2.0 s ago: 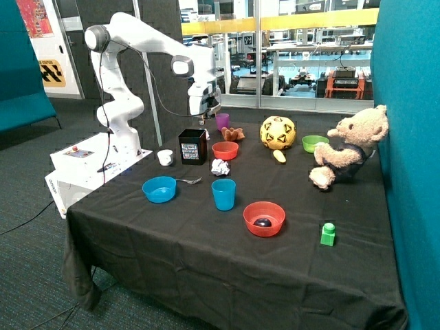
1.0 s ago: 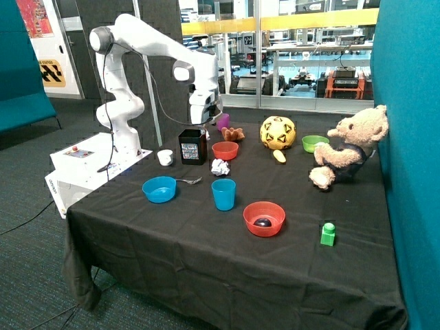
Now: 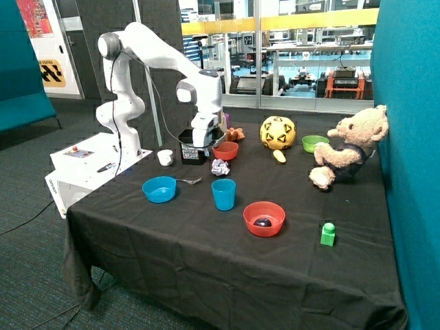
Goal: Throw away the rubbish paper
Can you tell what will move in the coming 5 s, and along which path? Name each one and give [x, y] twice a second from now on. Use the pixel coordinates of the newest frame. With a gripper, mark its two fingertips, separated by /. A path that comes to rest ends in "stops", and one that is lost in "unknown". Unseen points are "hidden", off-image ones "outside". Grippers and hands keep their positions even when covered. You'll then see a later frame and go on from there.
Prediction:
crumpled white paper: [220, 167] [220, 167] [220, 167] [220, 167] [220, 167] [220, 167] [219, 168] [216, 166] [213, 154] [209, 142] [204, 131]
gripper: [208, 155]/[216, 148] [210, 160]/[219, 151] [214, 163]/[222, 154] [215, 167]/[223, 158] [216, 170]/[223, 161] [215, 171]/[222, 162] [214, 171]/[218, 166] [214, 169]/[216, 166] [212, 160]/[213, 158] [209, 144]/[210, 142] [203, 129]/[203, 127]

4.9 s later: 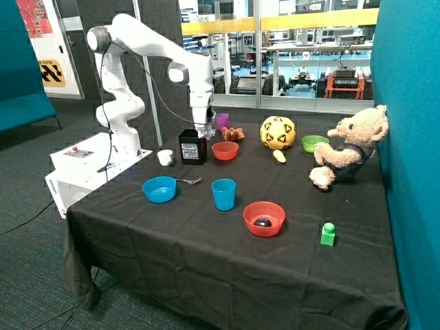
crumpled white paper: [206, 132] [199, 129] [192, 126] [191, 126] hidden hidden hidden hidden hidden hidden hidden
gripper: [204, 132]/[205, 130] [196, 123]/[196, 121] [188, 125]/[189, 123] [189, 127]/[190, 124] [191, 128]/[192, 124] [197, 124]/[197, 119] [202, 119]/[199, 114] [204, 115]/[201, 111] [205, 119]/[204, 116] [207, 124]/[206, 121] [207, 129]/[206, 127]

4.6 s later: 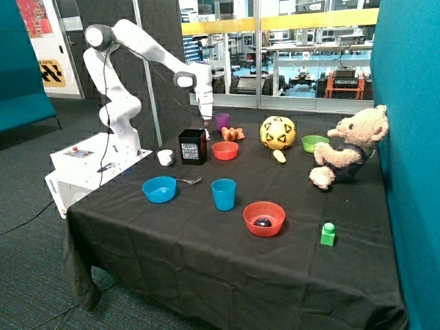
crumpled white paper: [203, 135] [203, 135] [203, 135] [203, 135] [203, 135] [203, 135] [203, 135] [202, 134] [203, 126] [203, 118] [202, 115]
gripper: [207, 125]/[206, 122] [207, 130]/[206, 128] [205, 133]/[204, 131] [204, 134]/[203, 131] [203, 136]/[202, 133] [203, 137]/[202, 132] [202, 134]/[202, 134] [203, 133]/[203, 133] [205, 123]/[205, 123] [206, 115]/[206, 115] [205, 110]/[205, 110]

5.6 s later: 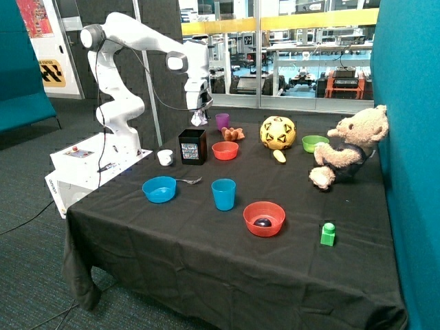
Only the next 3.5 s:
crumpled white paper: [199, 119] [195, 123] [190, 126] [187, 128] hidden hidden hidden hidden
gripper: [202, 116]/[202, 116] [198, 120]/[198, 120] [193, 124]/[194, 124] [190, 127]/[191, 126] [188, 129]/[192, 125] [187, 129]/[193, 124] [187, 126]/[194, 120] [188, 123]/[193, 117]

